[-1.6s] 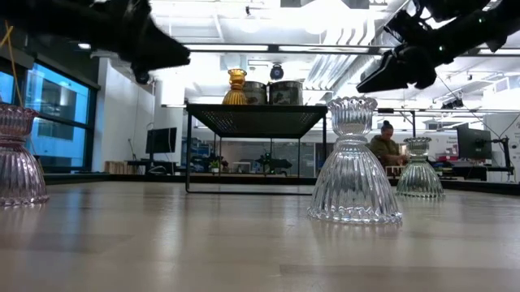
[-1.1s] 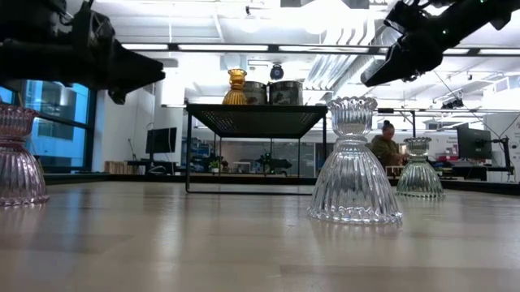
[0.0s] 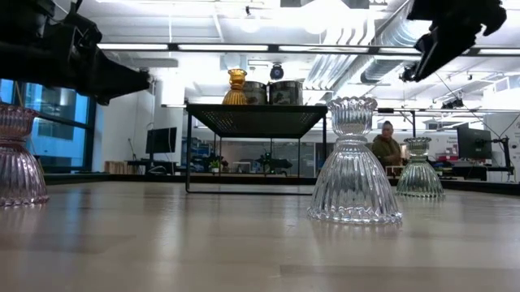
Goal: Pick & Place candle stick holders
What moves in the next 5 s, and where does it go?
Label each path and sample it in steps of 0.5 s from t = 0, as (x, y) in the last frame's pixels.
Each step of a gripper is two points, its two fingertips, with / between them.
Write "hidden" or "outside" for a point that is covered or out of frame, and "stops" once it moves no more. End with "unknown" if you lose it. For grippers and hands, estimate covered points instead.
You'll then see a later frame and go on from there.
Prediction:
robot's right gripper: (419, 79)/(414, 82) (422, 104)/(415, 105) (427, 106)/(420, 109) (424, 120)/(418, 123) (414, 126)/(412, 130) (414, 129)/(411, 132) (416, 136)/(415, 138) (417, 147)/(416, 149) (420, 153)/(418, 154) (420, 152)/(420, 152) (417, 142)/(417, 143)

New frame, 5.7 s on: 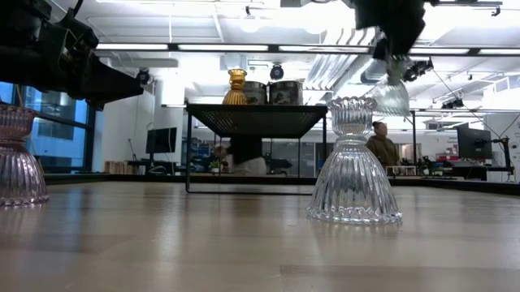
green glass candlestick holder: (392, 88) (346, 72) (311, 80) (295, 83) (293, 85) (293, 89) (293, 91) (292, 92) (286, 92) stops
robot's right gripper: (393, 73)/(392, 74) (346, 53)/(345, 54) (313, 67)/(312, 68) (296, 65)/(296, 66) (297, 68)/(297, 69) (297, 74)/(297, 75) (296, 77)/(295, 77) (290, 75)/(289, 77) (281, 72)/(281, 74) (290, 51)/(290, 53) (322, 36)/(321, 38)

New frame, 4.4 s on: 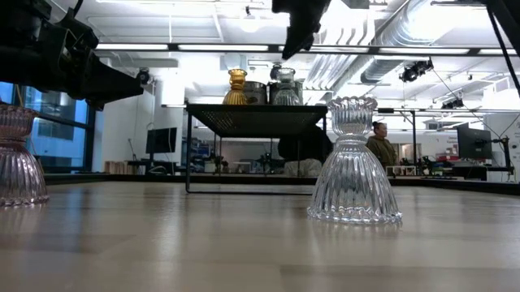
clear glass candlestick holder: (353, 164) (353, 164) (353, 164) (353, 164) (353, 164) (353, 164) (353, 164) (355, 164) (357, 164) (359, 164) (353, 131)
robot's right gripper: (284, 56)/(284, 58) (315, 37)/(315, 38) (355, 33)/(354, 35) (389, 36)/(383, 42) outside/(406, 15) (466, 41)/(419, 58) (403, 60)/(363, 70) (386, 96)/(351, 98) (394, 120)/(358, 120) (383, 130)/(365, 129) (379, 131)/(373, 130)

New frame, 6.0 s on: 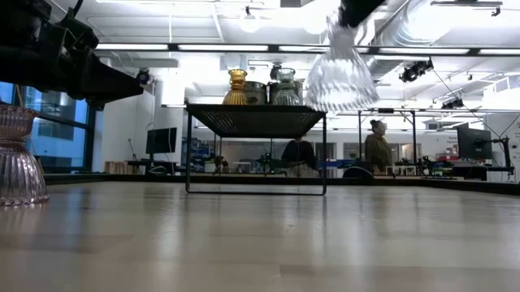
clear glass candlestick holder: (341, 65) (309, 65) (277, 64) (258, 67) (259, 75) (261, 84) (262, 86) stops
robot's right gripper: (355, 29)/(352, 30) (305, 16)/(303, 16) (278, 33)/(277, 32) (265, 50)/(264, 50) (264, 64)/(263, 64) (266, 66)/(264, 65) (269, 67)/(267, 67) (265, 66)/(261, 64) (264, 66)/(259, 63) (269, 57)/(263, 54) (302, 37)/(299, 39)

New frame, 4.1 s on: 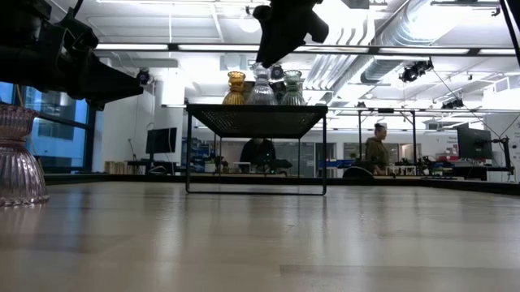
robot's left gripper: (141, 93)/(138, 88) (141, 93)/(138, 87) (141, 93)/(138, 87) (141, 93)/(138, 87) (141, 93)/(138, 87) (141, 93)/(138, 87) (141, 93)/(138, 87) (141, 93)/(138, 87) (142, 85)/(139, 79) (141, 84)/(137, 77) (140, 82)/(136, 74)
robot's right gripper: (265, 65)/(259, 62) (270, 49)/(265, 46) (306, 42)/(305, 43) (308, 75)/(308, 75) (309, 102)/(309, 102) (305, 105)/(305, 105) (322, 88)/(322, 88) (344, 90)/(344, 90) (355, 95)/(355, 95) (388, 77)/(388, 77) (405, 68)/(405, 68)

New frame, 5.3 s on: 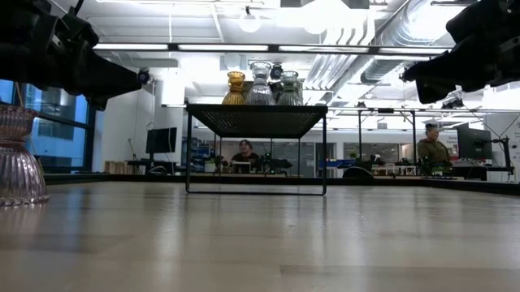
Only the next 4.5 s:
robot's left gripper: (140, 82)/(136, 74) (138, 90)/(134, 84) (137, 104)/(134, 97) (142, 90)/(140, 83) (140, 97)/(138, 89) (145, 85)/(144, 76) (97, 103)/(102, 93) (63, 98)/(71, 90) (40, 78)/(46, 67) (30, 87)/(39, 76)
robot's right gripper: (410, 72)/(410, 72) (413, 72)/(413, 72) (413, 80)/(413, 80) (415, 60)/(415, 60) (419, 48)/(419, 48) (414, 52)/(414, 52) stops

